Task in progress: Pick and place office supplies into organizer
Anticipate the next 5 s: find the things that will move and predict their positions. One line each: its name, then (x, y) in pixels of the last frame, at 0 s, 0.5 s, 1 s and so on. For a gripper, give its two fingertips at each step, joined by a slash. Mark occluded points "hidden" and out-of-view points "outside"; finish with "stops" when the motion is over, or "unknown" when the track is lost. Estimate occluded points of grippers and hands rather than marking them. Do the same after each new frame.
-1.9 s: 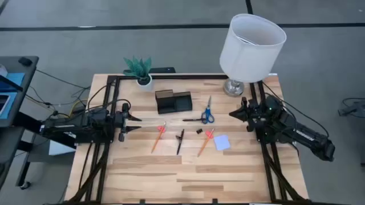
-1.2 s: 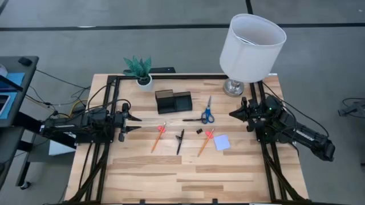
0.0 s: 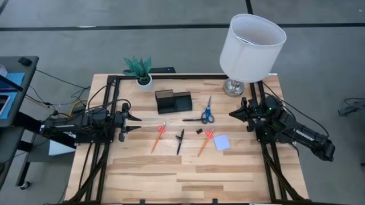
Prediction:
robot's right gripper: (229, 114)/(229, 114) (229, 113)/(229, 113) (229, 112)/(229, 112) (231, 102)/(231, 102) (227, 99)/(227, 99) (228, 98)/(228, 98) (223, 107)/(223, 107) (217, 109)/(217, 109) (217, 106)/(218, 104) (213, 111)/(214, 109) (211, 119)/(213, 114)

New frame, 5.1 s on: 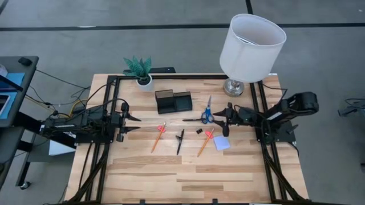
robot's right gripper: (211, 121)/(212, 115) (207, 122)/(208, 115) (205, 123)/(206, 116) (204, 123)/(205, 117) (204, 123)/(205, 117) (203, 124)/(204, 118) (203, 123)/(203, 117) (203, 123)/(204, 117) (203, 122)/(204, 118) (204, 119)/(204, 117) (204, 118)/(204, 118)

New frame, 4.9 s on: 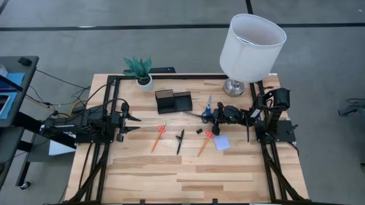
black pen: (194, 115) (209, 107) stops
robot's right gripper: (204, 118)/(204, 118) (204, 118)/(204, 118) (204, 119)/(204, 119) (203, 114)/(203, 114) (202, 114)/(202, 108) (202, 113)/(202, 107) (202, 112)/(202, 107) (201, 113)/(201, 108) stops

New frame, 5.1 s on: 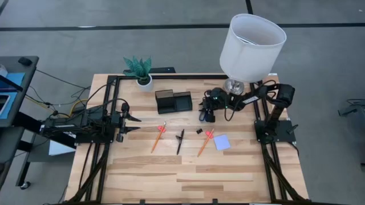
black pen: (210, 108) (213, 109) (216, 108) (216, 108) (217, 107) (211, 102) (196, 91) (180, 85) (171, 85) (166, 86) (160, 86)
blue-handled scissors: (207, 110) (210, 111) (214, 113) stops
robot's right gripper: (200, 111)/(200, 106) (201, 111)/(201, 106) (206, 112)/(206, 106) (205, 111)/(206, 106) (207, 108)/(207, 107) (205, 100)/(205, 100) (189, 90)/(189, 89) (176, 81)/(176, 80) (163, 82)/(163, 81) (155, 85)/(155, 84) (155, 82)/(155, 81)

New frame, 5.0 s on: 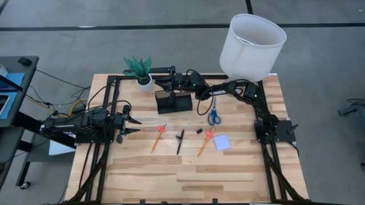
black pen: (160, 86) (159, 87) (159, 89) (159, 92) (160, 95) stops
robot's right gripper: (155, 82)/(155, 81) (155, 81)/(155, 80) (152, 85)/(152, 84) (153, 83)/(154, 81) (153, 84)/(154, 81) (152, 90)/(152, 87) (170, 104)/(169, 101) (190, 122)/(189, 119) (187, 121)/(185, 118) (187, 125)/(185, 122) (189, 128)/(185, 124)

